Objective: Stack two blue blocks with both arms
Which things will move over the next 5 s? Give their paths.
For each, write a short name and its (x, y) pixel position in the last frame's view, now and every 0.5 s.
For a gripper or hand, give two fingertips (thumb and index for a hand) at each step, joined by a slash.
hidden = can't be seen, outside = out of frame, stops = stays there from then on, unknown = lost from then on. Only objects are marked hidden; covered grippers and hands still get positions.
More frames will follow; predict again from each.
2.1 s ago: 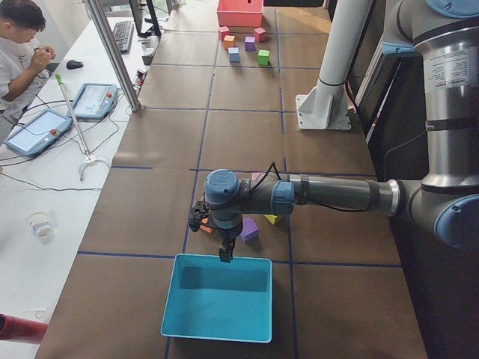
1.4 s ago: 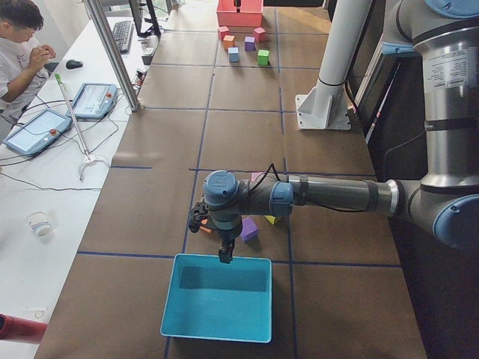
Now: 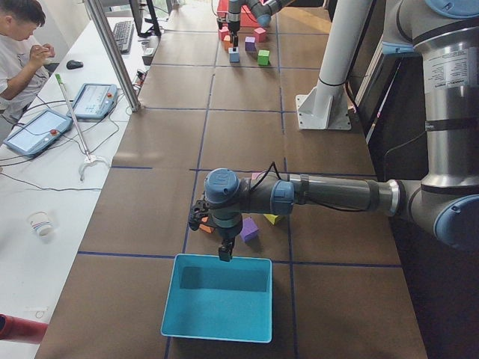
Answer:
light blue block: (234, 55) (234, 55) (234, 55) (234, 55) (228, 67) (221, 81) (221, 96) (225, 105) stops
robot's left gripper: (230, 257)/(237, 232) (230, 258)/(237, 232) (230, 258)/(237, 233) (230, 259)/(237, 233) (231, 259)/(237, 234) (230, 259)/(237, 234) (230, 259)/(237, 234) (231, 260)/(237, 235) (229, 258)/(237, 233) (220, 249)/(228, 225) (201, 228)/(210, 204)
robot's right gripper: (234, 52)/(231, 45) (234, 54)/(231, 46) (236, 57)/(233, 49) (236, 61)/(233, 53) (233, 62)/(231, 57) (223, 82)/(223, 76) (224, 108)/(225, 101) (228, 114)/(229, 104) (221, 103)/(222, 93) (210, 55)/(210, 47) (225, 20)/(220, 13)

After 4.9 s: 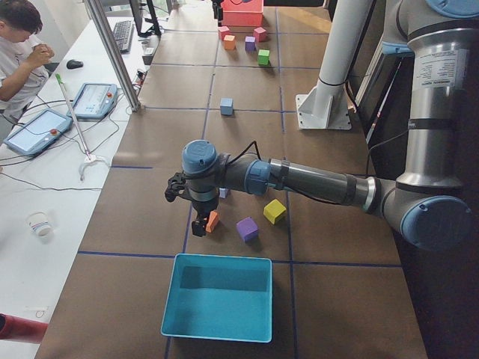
light blue block: (220, 188) (220, 188) (220, 188) (220, 188) (220, 188) (220, 182) (219, 161) (218, 139) (218, 120) (222, 110) (225, 100)
hand on the left: (40, 46)/(47, 49) (38, 46)/(45, 49) (36, 45)/(43, 49) (34, 44)/(41, 48) (33, 39)/(40, 45) (32, 34)/(39, 41) (30, 31)/(38, 37) (29, 29)/(37, 32) (28, 26)/(36, 28) stops
hand on the right: (43, 46)/(49, 49) (49, 51)/(54, 52) (54, 56)/(60, 55) (58, 61)/(64, 58) (56, 65)/(61, 62) (54, 68)/(59, 66) stops
robot's left gripper: (203, 233)/(213, 209) (200, 208)/(210, 186) (211, 196)/(219, 176) (217, 190)/(224, 173) (218, 192)/(226, 176) (217, 197)/(224, 181) (219, 197)/(224, 184) (214, 170)/(218, 161) (221, 121)/(223, 113) (228, 103)/(230, 96) (227, 104)/(228, 97)
robot's right gripper: (220, 26)/(216, 20) (246, 7)/(240, 1) (255, 3)/outside stops

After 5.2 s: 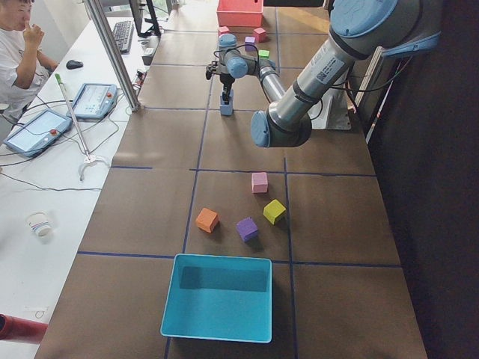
hand on the left: (28, 22)/(35, 26) (33, 29)/(40, 31) (39, 35)/(45, 36) (43, 40)/(49, 40) (42, 42)/(48, 43) (40, 45)/(46, 45) stops
hand on the right: (53, 69)/(58, 67) (53, 69)/(58, 67) (53, 69)/(58, 67) (53, 69)/(58, 67) (53, 69)/(58, 67) (52, 68)/(57, 66) (46, 51)/(49, 51) stops
robot's left gripper: (226, 104)/(228, 98) (226, 106)/(227, 99) (223, 101)/(226, 90) (207, 105)/(210, 92) (190, 158)/(198, 142) (194, 228)/(205, 205) (216, 264)/(222, 237) (223, 269)/(228, 241) stops

